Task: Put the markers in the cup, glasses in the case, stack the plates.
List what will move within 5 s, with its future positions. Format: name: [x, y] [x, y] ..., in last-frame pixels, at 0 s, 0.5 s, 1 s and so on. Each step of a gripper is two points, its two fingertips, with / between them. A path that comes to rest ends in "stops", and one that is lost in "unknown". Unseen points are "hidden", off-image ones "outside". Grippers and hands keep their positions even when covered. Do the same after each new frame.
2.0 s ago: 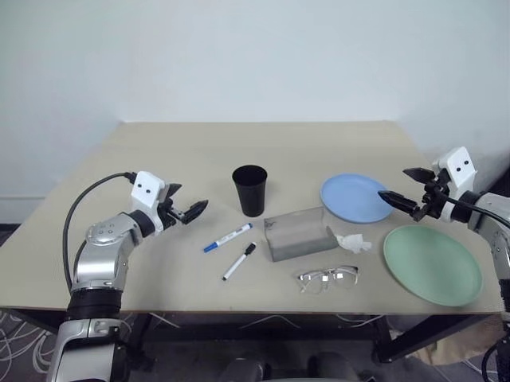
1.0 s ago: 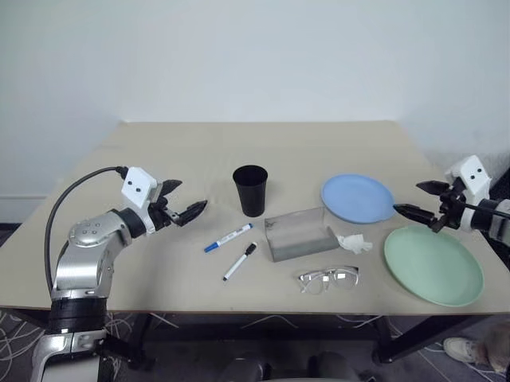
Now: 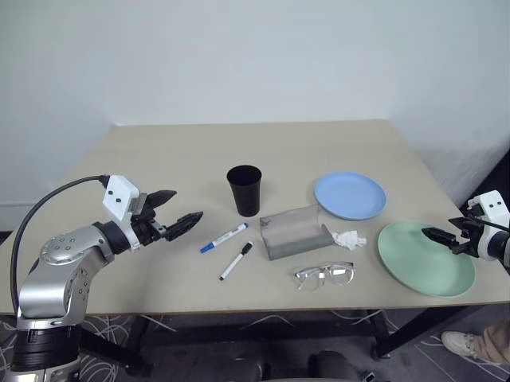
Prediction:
green plate: [426, 259] [424, 256] [415, 255] [385, 214] [355, 185] [344, 173] [339, 184] [335, 190] stops
crumpled white tissue: [347, 240] [347, 239] [344, 238] [344, 237] [343, 237] [341, 238] [337, 237] [335, 236] stops
clear-framed glasses: [324, 275] [324, 275] [321, 273] [320, 272] [320, 272] [319, 274] [315, 273] stops
gray glasses case: [295, 232] [295, 232] [292, 232] [291, 231] [290, 232] [288, 233] [284, 233] stops
blue-capped marker: [224, 238] [224, 238] [222, 238] [220, 238] [218, 239] [216, 241] [212, 242] stops
black-capped marker: [236, 261] [236, 261] [234, 260] [233, 260] [231, 262] [229, 264] stops
right gripper: [448, 220]/[422, 230] [452, 247]/[427, 251] [447, 252]/[443, 249] [419, 207]/[415, 204] [390, 177]/[386, 175] [375, 166]/[371, 164] [373, 171]/[365, 168] [380, 154]/[361, 154] [357, 172]/[344, 187] [343, 205]/[328, 224] [338, 216]/[329, 230]

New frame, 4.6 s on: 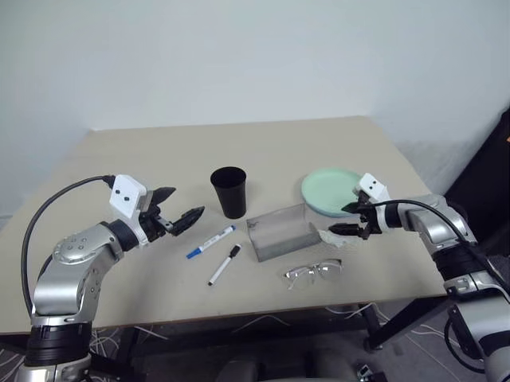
crumpled white tissue: [335, 236] [333, 234] [330, 231] [325, 211] [325, 193] stops
clear-framed glasses: [313, 273] [313, 273] [313, 273] [313, 273] [313, 273] [313, 273] [313, 273] [313, 273] [313, 273] [313, 271] [312, 252]
left gripper: [176, 188]/[205, 207] [176, 189]/[205, 208] [176, 190]/[205, 208] [177, 188]/[206, 207] [179, 185]/[208, 204] [217, 181]/[243, 205] [264, 203]/[285, 227] [295, 234]/[307, 257] [308, 251]/[317, 271] [313, 262]/[316, 266] [310, 241]/[313, 245]
right gripper: [341, 209]/[328, 228] [338, 218]/[329, 230] [335, 226]/[330, 232] [334, 202]/[329, 209] [337, 171]/[328, 185] [361, 151]/[342, 170] [372, 151]/[356, 175] [375, 152]/[362, 179] [376, 156]/[363, 184] [381, 158]/[367, 185] [381, 156]/[367, 184]

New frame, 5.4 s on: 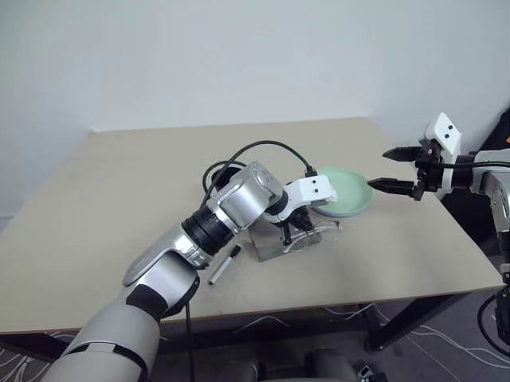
clear-framed glasses: [312, 236] [296, 231] [284, 227] [283, 235] [284, 240] [284, 241] [288, 241] [288, 241] hidden hidden hidden
gray glasses case: [284, 233] [284, 233] [284, 233] [284, 233] [285, 234] [285, 234] [289, 234] [291, 240] stops
left gripper: [307, 225]/[310, 228] [292, 220]/[296, 223] [281, 217]/[284, 220] [278, 223]/[284, 234] [293, 197]/[304, 220] [282, 184]/[292, 200] [275, 202]/[277, 207] [275, 220]/[276, 224] [273, 228]/[275, 234] [241, 209]/[254, 228] [217, 220]/[234, 238]
right gripper: [382, 155]/[367, 183] [381, 152]/[366, 179] [380, 152]/[365, 180] [380, 152]/[364, 180] [379, 152]/[363, 180] [376, 152]/[361, 180] [375, 151]/[359, 180] [374, 153]/[359, 181] [371, 155]/[356, 183] [367, 155]/[353, 183] [360, 155]/[347, 183]

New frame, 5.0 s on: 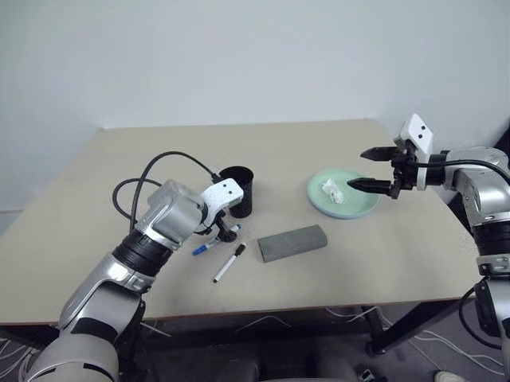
blue-capped marker: [217, 240] [217, 240] [213, 240] [208, 239] [211, 228] [244, 199] [232, 149] [234, 160] [234, 185] [235, 189] [235, 189]
left gripper: [217, 220]/[234, 238] [214, 222]/[229, 237] [214, 228]/[224, 238] [212, 234]/[215, 237] [215, 224]/[219, 228] [246, 194]/[249, 198] [231, 142]/[236, 146] [230, 148]/[239, 153] [223, 146]/[248, 158] [226, 168]/[249, 185] [229, 218]/[247, 238]
right gripper: [360, 155]/[347, 183] [358, 156]/[345, 184] [359, 156]/[345, 184] [360, 157]/[346, 184] [360, 157]/[346, 184] [360, 158]/[346, 185] [358, 160]/[346, 187] [354, 170]/[348, 199] stops

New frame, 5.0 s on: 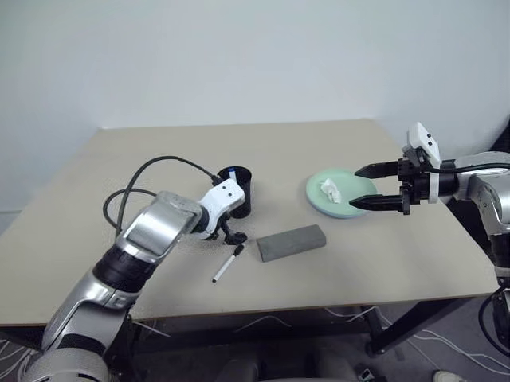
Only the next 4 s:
black-capped marker: [229, 263] [229, 263] [228, 262] [230, 235] [237, 175] [225, 158] [226, 154] [234, 158] [244, 185]
left gripper: [229, 218]/[247, 238] [231, 239]/[248, 256] [237, 248]/[243, 254] [240, 220]/[243, 224] [241, 159]/[246, 162] [223, 144]/[229, 146] [225, 139]/[230, 142] [232, 144]/[237, 146] [222, 148]/[249, 154]

